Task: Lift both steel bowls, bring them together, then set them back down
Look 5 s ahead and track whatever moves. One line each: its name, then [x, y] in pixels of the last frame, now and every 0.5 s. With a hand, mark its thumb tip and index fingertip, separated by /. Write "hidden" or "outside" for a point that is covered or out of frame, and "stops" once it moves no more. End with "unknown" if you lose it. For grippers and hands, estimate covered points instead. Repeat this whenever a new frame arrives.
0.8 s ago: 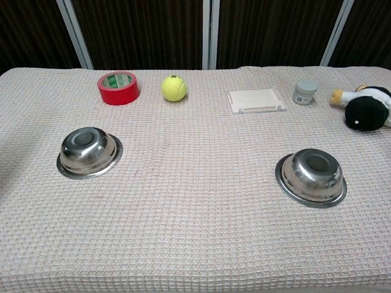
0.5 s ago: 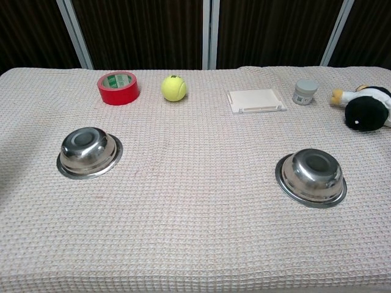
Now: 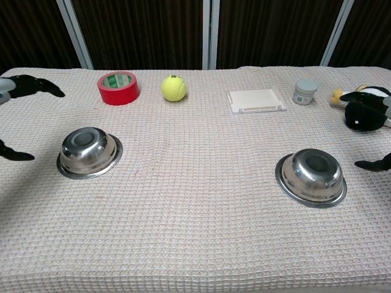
steel bowl: [89, 153] [89, 153] [91, 151] [90, 151] [89, 151] [89, 151] [90, 150] [89, 125] [91, 73] [116, 29] [147, 28]
steel bowl: [311, 178] [311, 178] [311, 178] [310, 177] [308, 176] [305, 174] [303, 169] [308, 146] [311, 94] [278, 45] [225, 34]
left robot hand: [34, 158]/[64, 96] [53, 171]/[87, 120] [57, 168]/[93, 125] [67, 165]/[104, 121] [74, 164]/[113, 120] [77, 169]/[112, 132] [80, 168]/[111, 131] [82, 145]/[107, 100] [93, 93]/[97, 42] [127, 38]/[107, 0] [158, 33]/[136, 0]
right robot hand: [356, 164]/[340, 98] [342, 192]/[314, 135] [331, 198]/[303, 143] [327, 197]/[301, 144] [324, 195]/[298, 144] [320, 194]/[292, 144] [317, 189]/[292, 140] [320, 169]/[301, 115] [314, 119]/[311, 68] [272, 65]/[287, 32] [222, 44]/[236, 26]

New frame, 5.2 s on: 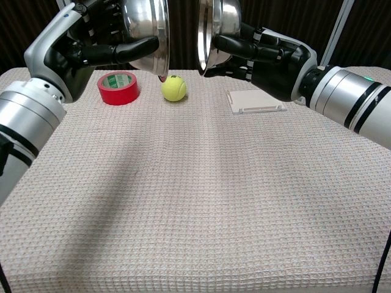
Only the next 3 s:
steel bowl: [147, 33] [150, 38] [146, 34] [106, 33] [68, 115] [74, 146] [74, 150]
steel bowl: [218, 33] [186, 35] [180, 35] [214, 35] [292, 101] [360, 147] [345, 147]
left robot hand: [158, 42]/[136, 0] [160, 51]/[139, 0] [156, 43]/[136, 0] [116, 46]/[97, 0] [61, 136]/[85, 86] [63, 165]/[95, 124] [65, 167]/[102, 113]
right robot hand: [214, 41]/[229, 23] [178, 41]/[194, 23] [172, 45]/[188, 28] [210, 48]/[225, 26] [303, 128]/[293, 71] [371, 172]/[357, 115] [356, 171]/[340, 117]

